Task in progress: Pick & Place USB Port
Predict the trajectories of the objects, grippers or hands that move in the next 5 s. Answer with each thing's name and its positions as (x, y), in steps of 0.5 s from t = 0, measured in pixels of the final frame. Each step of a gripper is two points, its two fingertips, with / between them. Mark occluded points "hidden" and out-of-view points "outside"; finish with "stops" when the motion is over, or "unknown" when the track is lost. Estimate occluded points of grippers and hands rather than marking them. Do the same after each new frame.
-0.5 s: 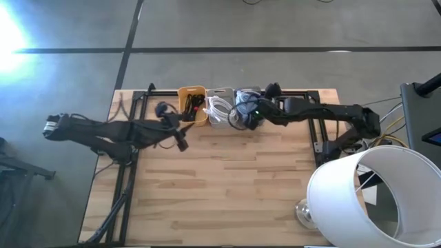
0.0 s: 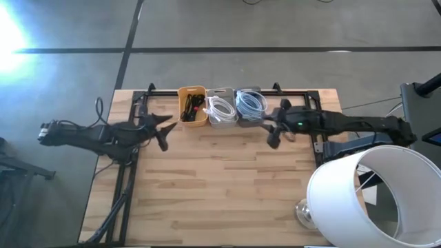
robot's left gripper: (172, 115)/(176, 121) (166, 116)/(169, 121) (163, 118)/(166, 124) (164, 121)/(167, 127) (167, 124)/(170, 130) (170, 128)/(172, 134) stops
robot's right gripper: (259, 124)/(261, 119) (271, 133)/(271, 128) (282, 133)/(283, 130) (287, 137)/(287, 135) (285, 139)/(284, 137) (280, 142)/(280, 140) stops

